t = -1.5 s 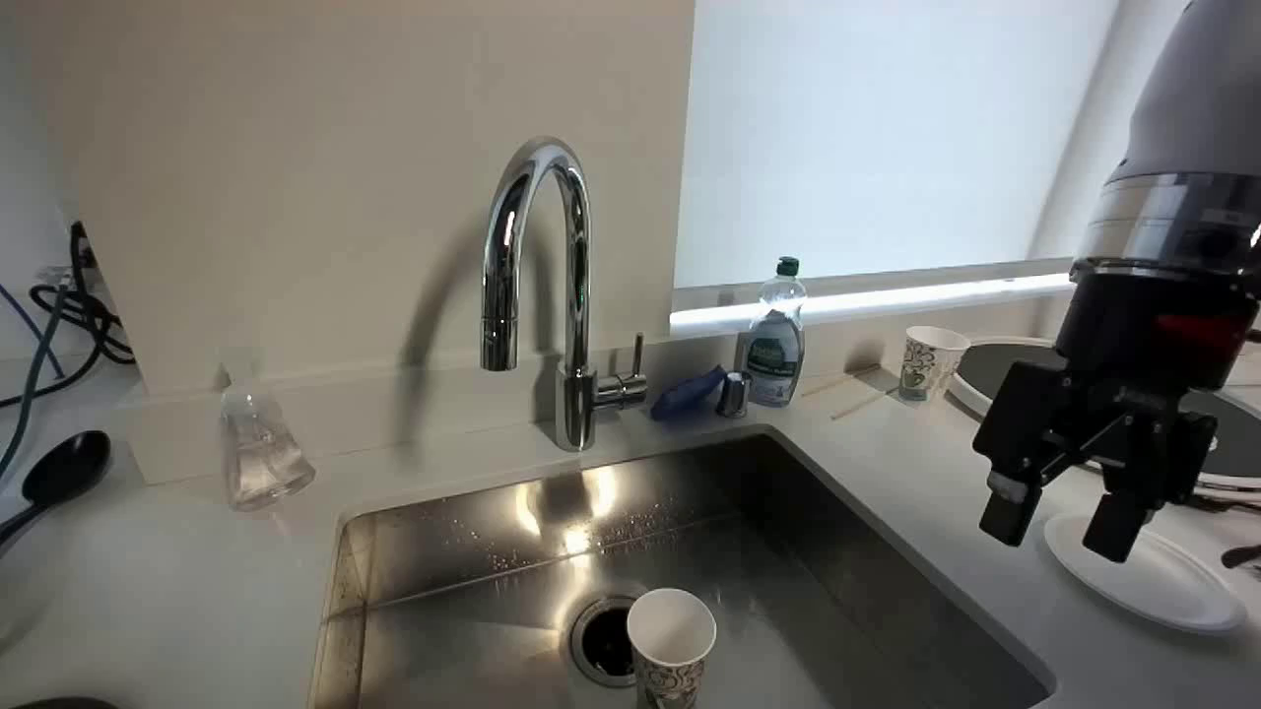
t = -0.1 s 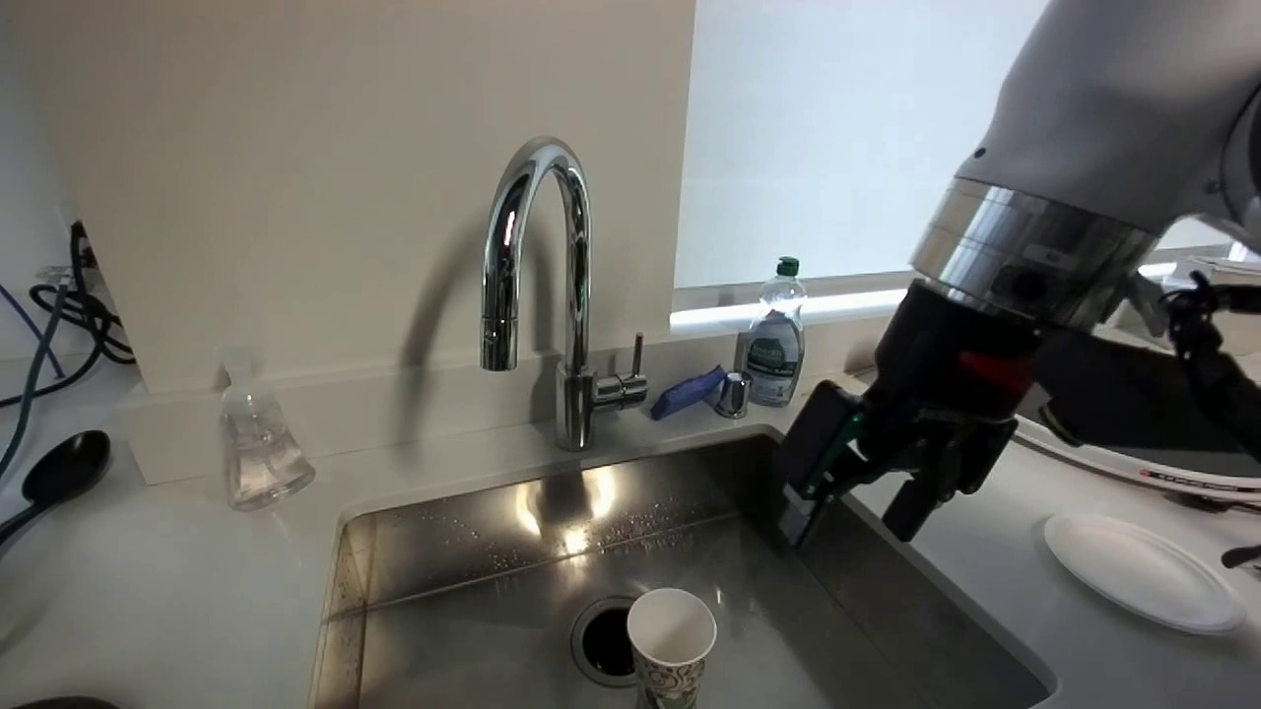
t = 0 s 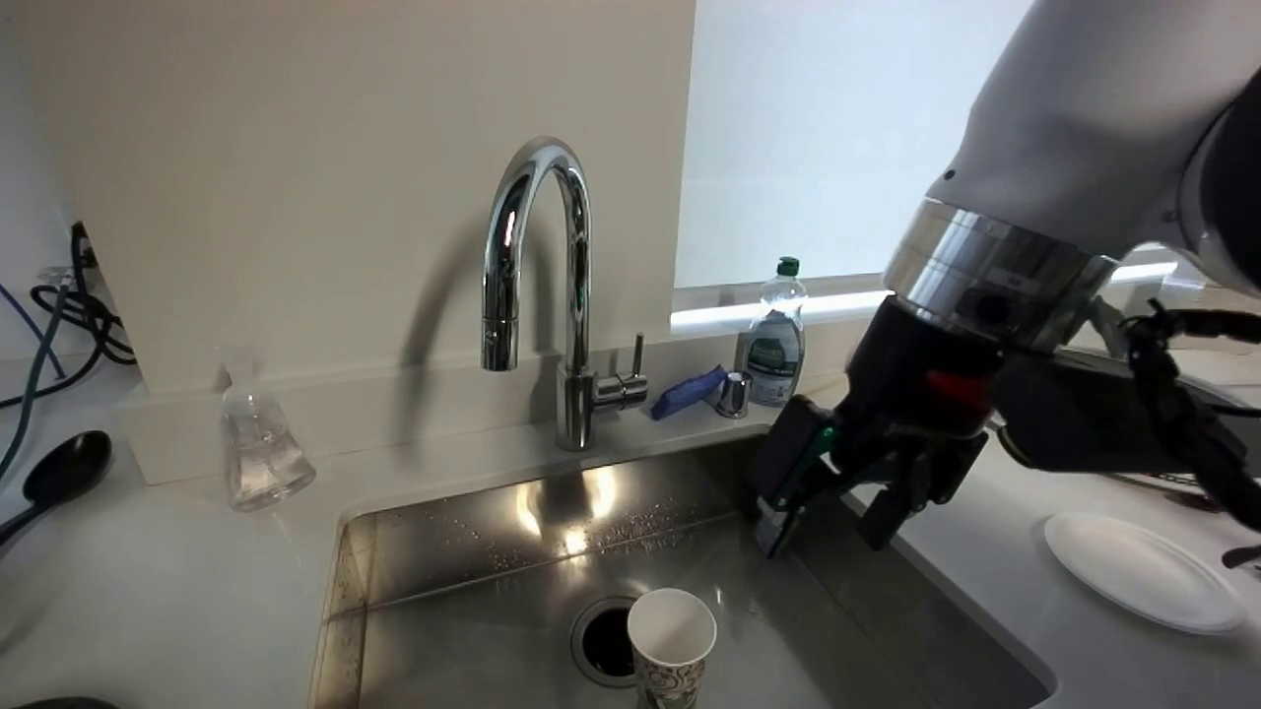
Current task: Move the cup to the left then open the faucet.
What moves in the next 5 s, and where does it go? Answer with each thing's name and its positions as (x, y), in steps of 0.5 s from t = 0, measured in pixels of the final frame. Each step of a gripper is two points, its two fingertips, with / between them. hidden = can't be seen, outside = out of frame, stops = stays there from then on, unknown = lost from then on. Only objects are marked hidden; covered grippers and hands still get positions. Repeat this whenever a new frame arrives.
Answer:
patterned paper cup: (670, 660) (670, 660) (670, 660) (670, 660) (670, 660) (670, 660) (670, 660) (669, 660) (658, 668) (648, 675) (631, 684)
gripper: (866, 537)/(771, 546) (857, 540)/(760, 548) (826, 555)/(729, 566) (787, 599)/(696, 614) (759, 609)/(674, 629) (745, 613)/(664, 638) (744, 616)/(663, 642) (758, 617)/(681, 644) (742, 607)/(675, 630) (707, 638)/(684, 647) (665, 652)/(661, 653)

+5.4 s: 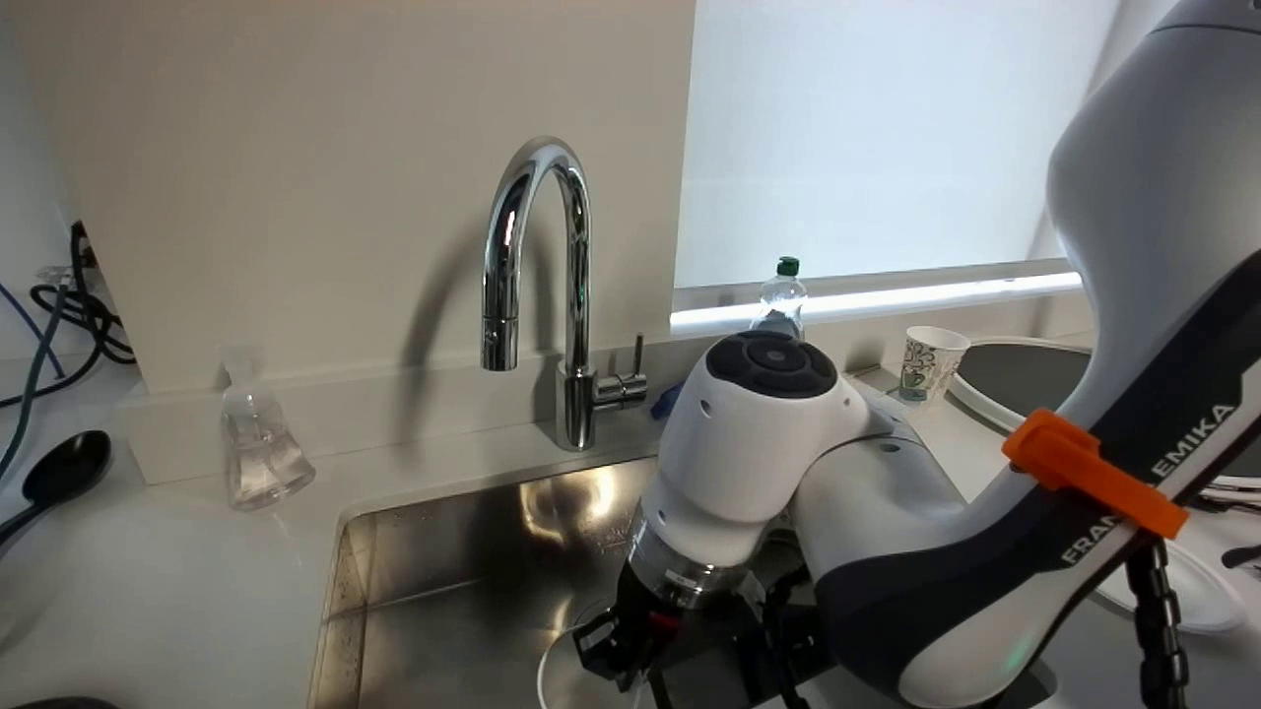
patterned paper cup: (589, 697) (557, 706) (546, 697) (536, 691) (530, 679) (526, 667) (522, 654) (524, 642) (529, 633) (534, 625) (536, 621)
gripper: (625, 675)/(622, 676) outside (584, 677)/(581, 678) (575, 670)/(572, 671) (572, 654)/(569, 656) (567, 641)/(564, 642) (562, 630)/(559, 631) (563, 620)/(560, 622) (570, 609)/(567, 610) (577, 609)/(566, 612) (600, 599)/(546, 615)

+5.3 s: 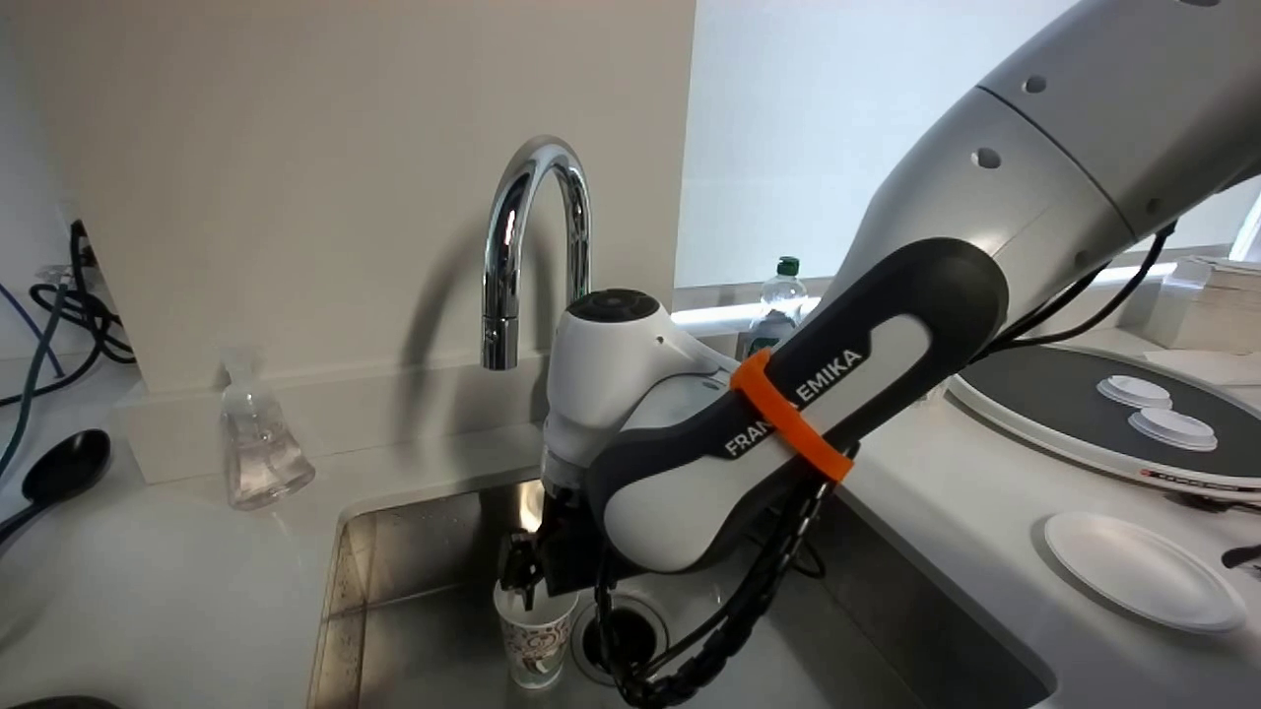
gripper: (606, 580)/(532, 599) (611, 547)/(534, 560) (644, 534)/(565, 544) (679, 470)/(607, 473) (704, 414)/(640, 409) (701, 383)/(639, 373) (693, 374)/(632, 360) (685, 363)/(625, 347) (683, 355)/(633, 341) (686, 348)/(638, 335) (689, 345)/(631, 329)

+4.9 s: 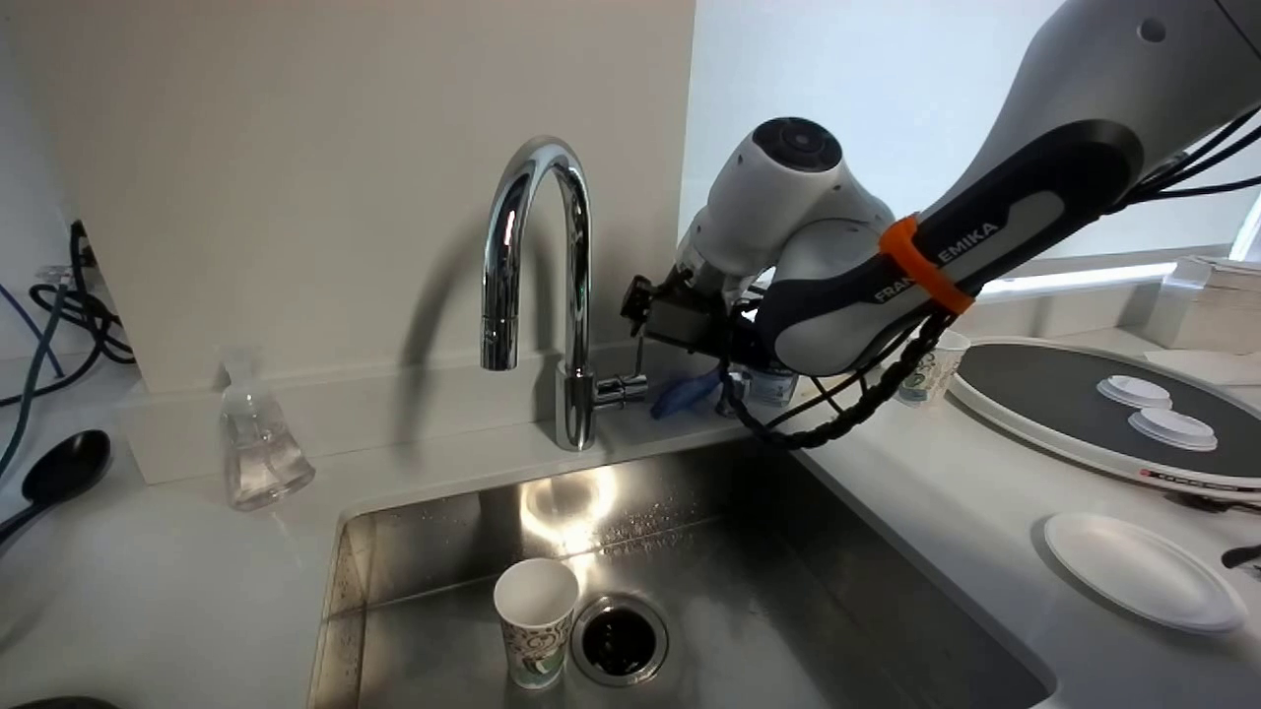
gripper: (688, 347)/(636, 332) (686, 350)/(626, 334) (685, 354)/(636, 342) (686, 354)/(636, 342) (694, 354)/(634, 340) (693, 353)/(633, 339) (691, 351)/(630, 336) (675, 351)/(616, 332) (664, 354)/(606, 331) (656, 355)/(601, 329) (652, 348)/(598, 319)

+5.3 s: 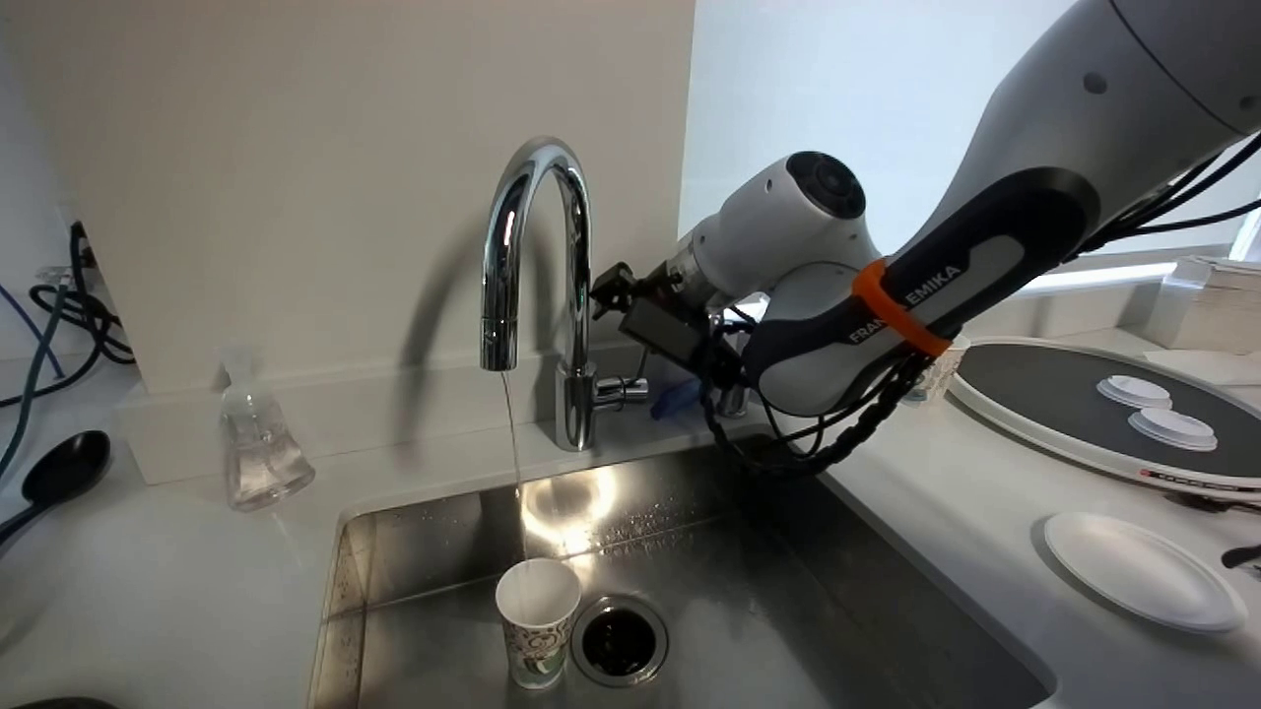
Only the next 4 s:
gripper: (651, 347)/(597, 317) (647, 350)/(596, 316) (632, 337)/(600, 313) (634, 336)/(590, 303) (643, 332)/(593, 296) (671, 321)/(618, 291) (712, 338)/(651, 323) (738, 334)/(675, 323) (744, 365)/(680, 352)

